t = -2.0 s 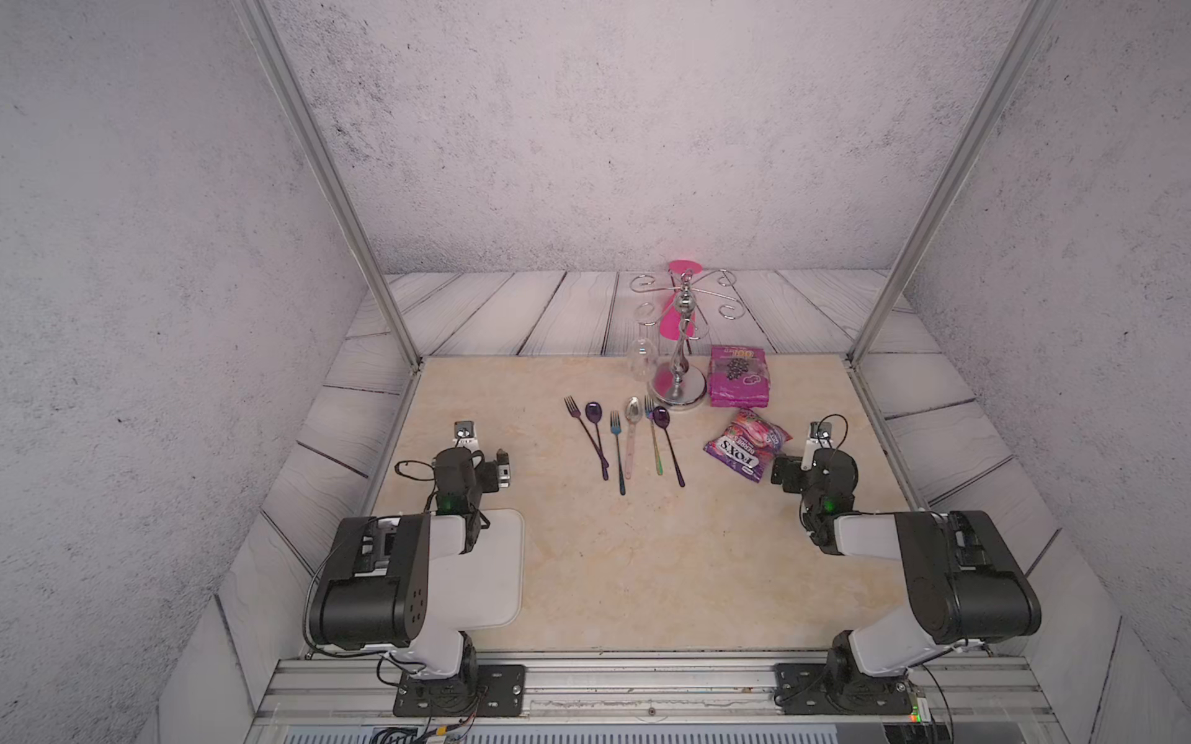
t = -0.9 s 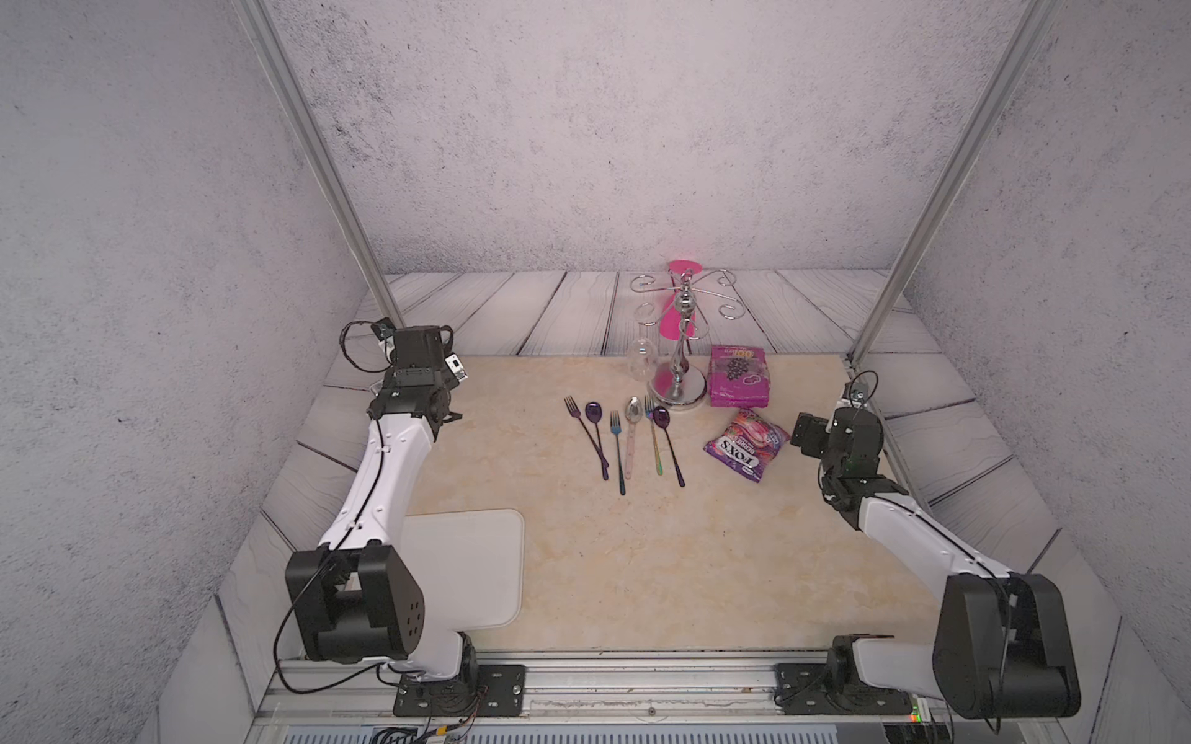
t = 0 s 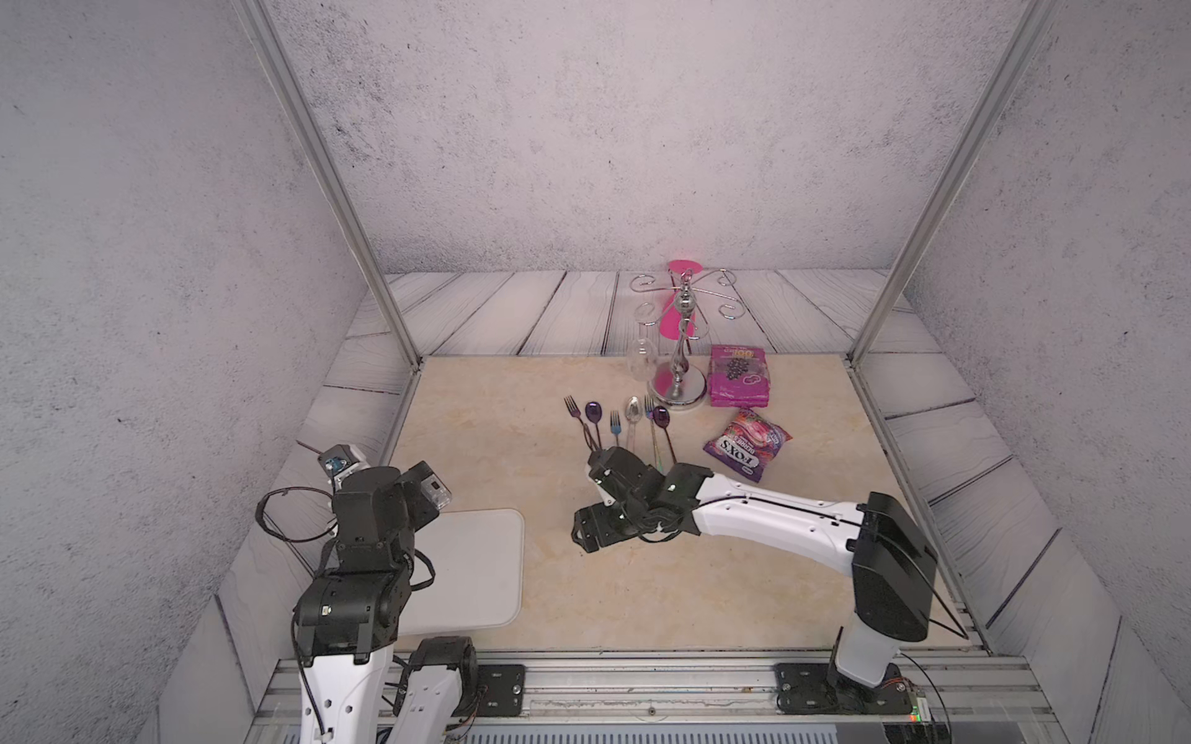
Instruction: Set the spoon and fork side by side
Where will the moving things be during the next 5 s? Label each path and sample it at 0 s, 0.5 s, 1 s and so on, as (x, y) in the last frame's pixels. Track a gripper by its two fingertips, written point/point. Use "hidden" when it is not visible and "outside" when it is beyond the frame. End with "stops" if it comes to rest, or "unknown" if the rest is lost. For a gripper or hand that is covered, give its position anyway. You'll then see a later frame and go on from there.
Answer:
white tray: (441, 569) (441, 569) (452, 574) (463, 578) (610, 564) (661, 562) stops
robot's left gripper: (367, 507)/(423, 469) (366, 517)/(424, 481) (374, 516)/(434, 485) (383, 509)/(442, 481) (404, 502)/(461, 478) (433, 504)/(485, 483) (451, 506)/(501, 487) (460, 495)/(509, 479) (474, 498)/(521, 483) stops
robot's right gripper: (577, 535)/(616, 523) (521, 556)/(548, 549) (520, 563)/(533, 560) (540, 558)/(541, 558) (687, 549)/(687, 549) (737, 553)/(738, 553) (732, 547)/(753, 548) (700, 469)/(722, 467) (654, 426)/(669, 425) (646, 429)/(658, 428) (649, 435)/(653, 435)

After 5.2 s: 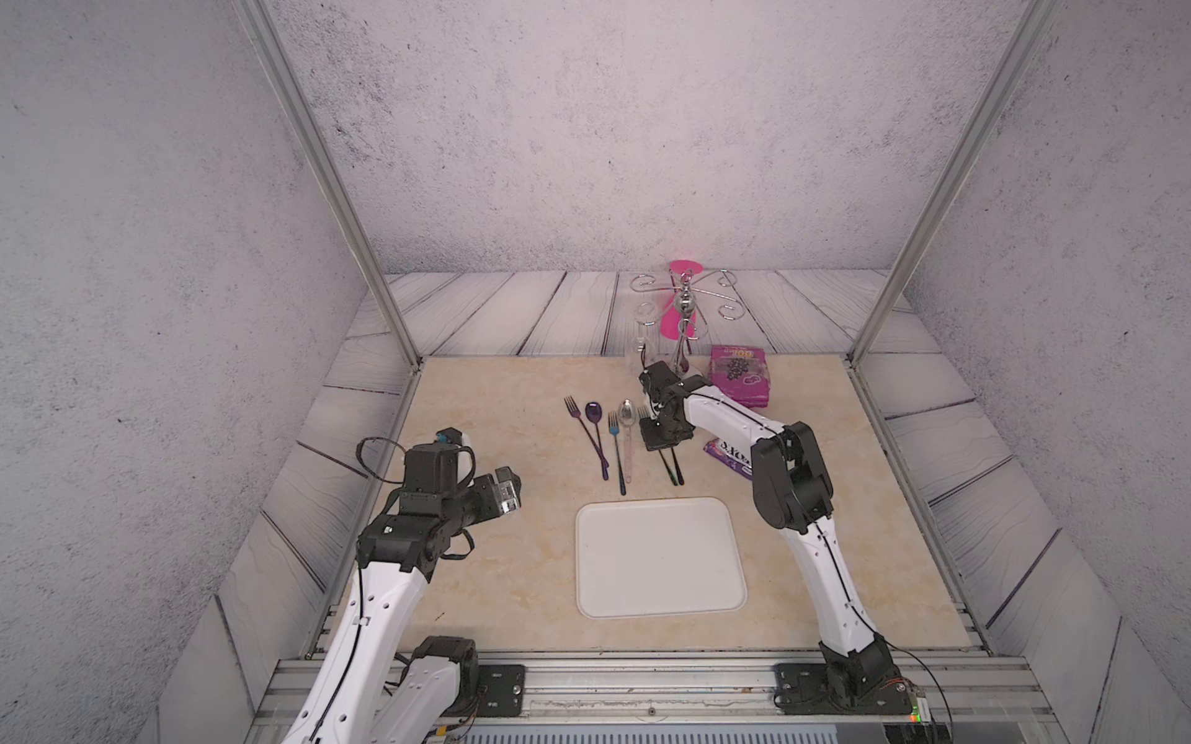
iridescent fork: (659, 445) (670, 456) (670, 456) (662, 456) (654, 456) (649, 456) (649, 456) (649, 456) (652, 455) (659, 450) (656, 473)
robot's right gripper: (657, 445)/(658, 445) (665, 458)/(671, 456) (667, 453)/(668, 453) (680, 436)/(681, 436) (644, 485)/(655, 484) (647, 467)/(664, 461) (642, 464)/(655, 459) (640, 463)/(652, 459) (650, 457)/(651, 457) (657, 451)/(658, 451) (672, 455)/(673, 455)

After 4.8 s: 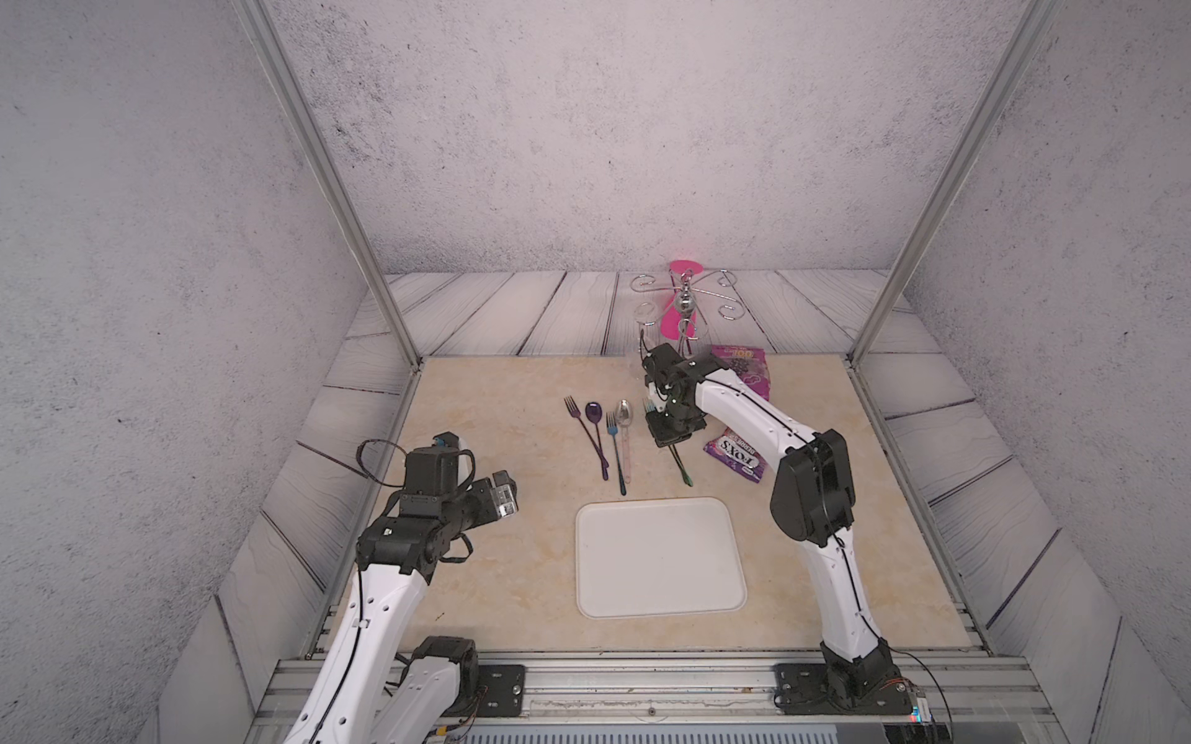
iridescent fork: (668, 441) (639, 521) (615, 551) (601, 554) (601, 554) (601, 554) (601, 554) (605, 552) (600, 554) stops
robot's right gripper: (667, 441)/(668, 441) (645, 512)/(646, 512) (613, 547)/(613, 547) (602, 550)/(602, 550) (598, 557)/(619, 549) (593, 557)/(609, 547) (597, 554)/(608, 548) (600, 552)/(600, 551) (597, 550)/(597, 550) (591, 549)/(600, 549) (597, 531)/(618, 526)

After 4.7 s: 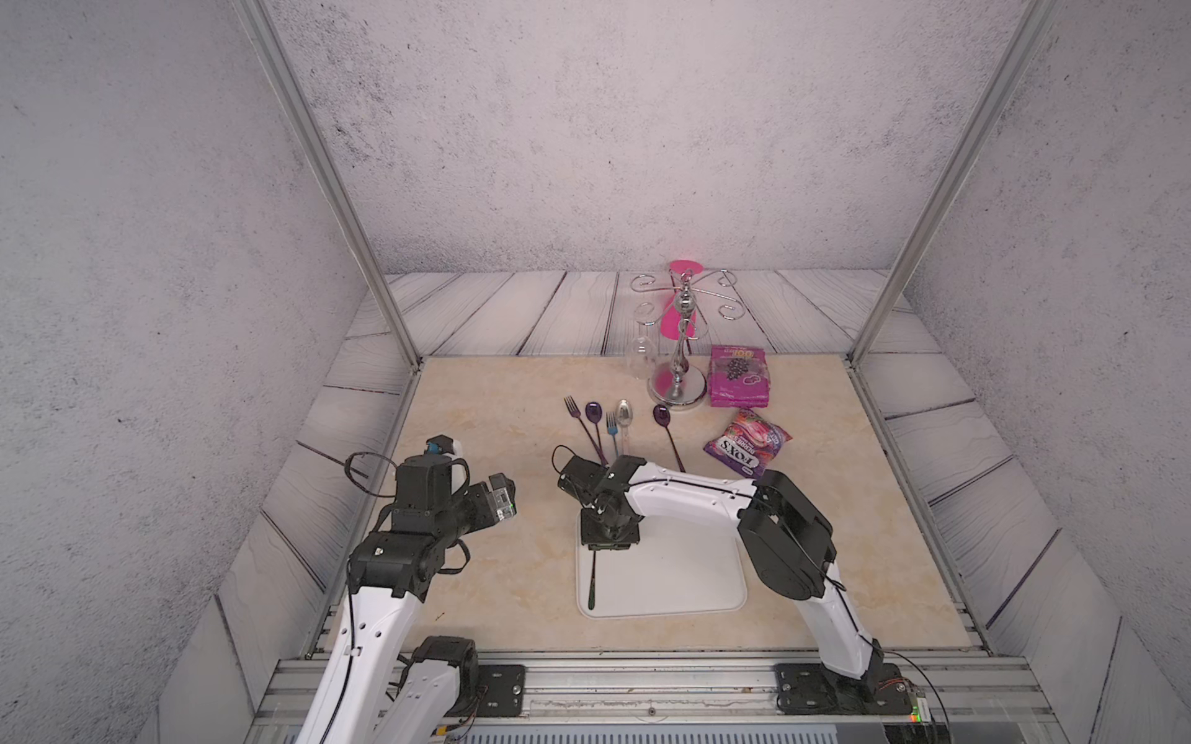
robot's right gripper: (596, 545)/(611, 545) (598, 546)/(619, 540) (592, 579)/(614, 570) (594, 579)/(612, 572) (597, 580)/(613, 572) (604, 555)/(621, 545) (666, 457)/(684, 449) (662, 439)/(677, 433) (664, 440)/(677, 435) (671, 438)/(672, 437) (677, 427)/(677, 427)

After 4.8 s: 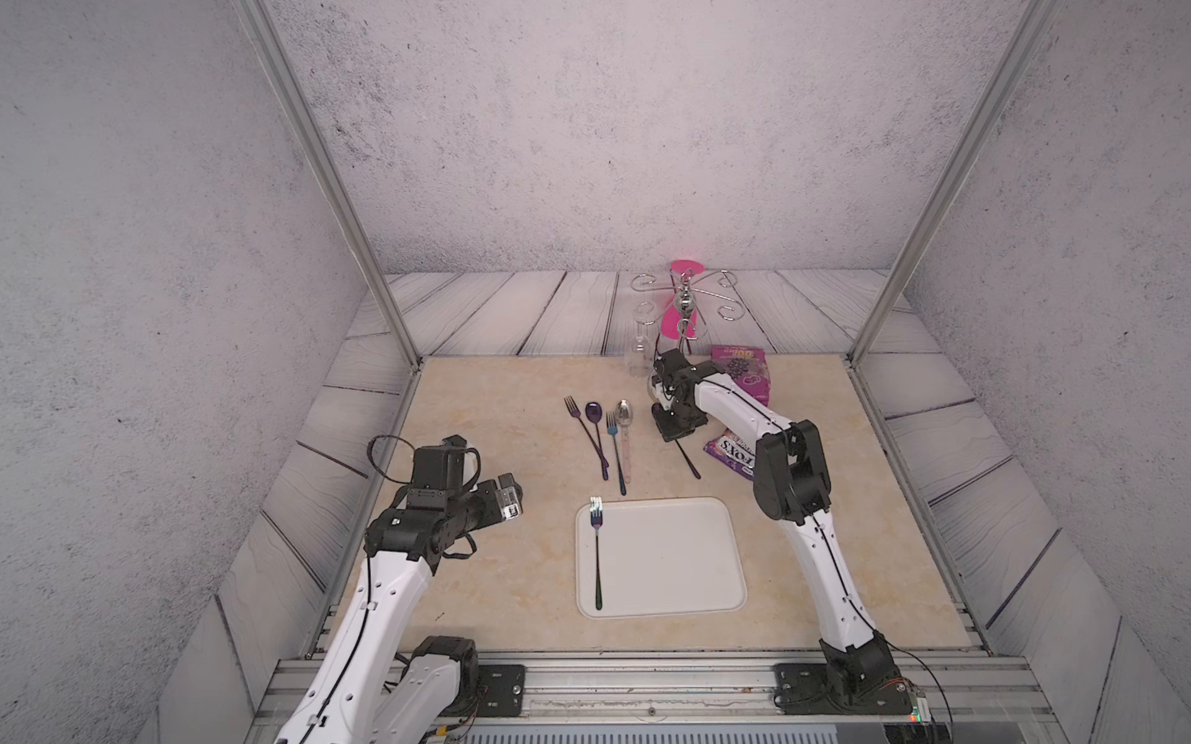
dark purple spoon: (676, 439) (661, 477) (647, 515) (633, 552) (633, 551) (631, 551) (629, 551) (629, 551) (629, 549) (624, 548) (620, 547)
robot's right gripper: (673, 435)/(673, 434) (682, 446)/(682, 446) (643, 545)/(643, 545) (632, 547)/(633, 547) (634, 545)/(635, 545) (624, 546)/(637, 544) (624, 544)/(639, 539) (626, 551)/(637, 547) (628, 550)/(630, 549) (623, 547)/(623, 547) (620, 545)/(621, 545)

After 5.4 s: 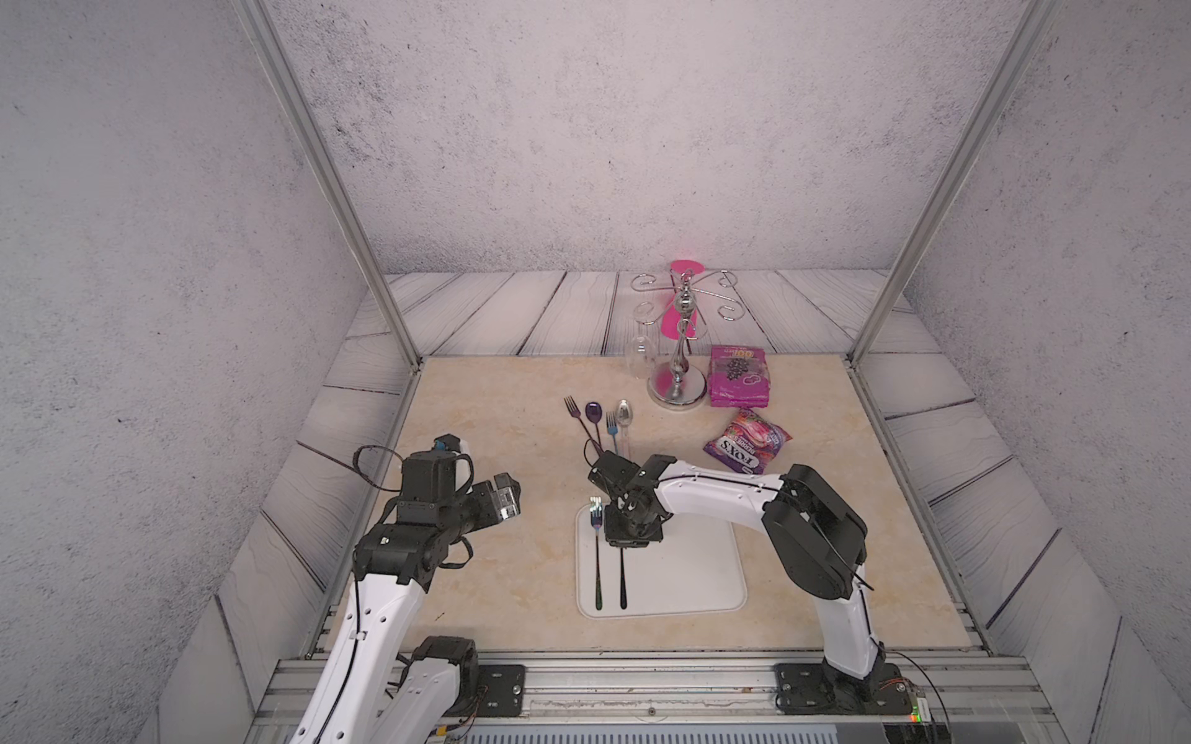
blue fork: (618, 452) (618, 452) (618, 452) (618, 452) (620, 451) (621, 450) (632, 475) (645, 506) (658, 537) (656, 545) (654, 549)
robot's left gripper: (471, 502)/(518, 487) (473, 504)/(519, 488) (504, 509)/(547, 497) (530, 508)/(569, 504) (534, 498)/(571, 502) (533, 495)/(570, 502) (530, 494)/(568, 501) (522, 491)/(563, 498) stops
robot's right gripper: (620, 543)/(626, 543) (629, 502)/(642, 498) (619, 450)/(630, 446) (609, 445)/(620, 442) (609, 447)/(619, 444) (615, 445)/(615, 445) (625, 430)/(625, 430) (663, 490)/(664, 490) (658, 529)/(658, 529) stops

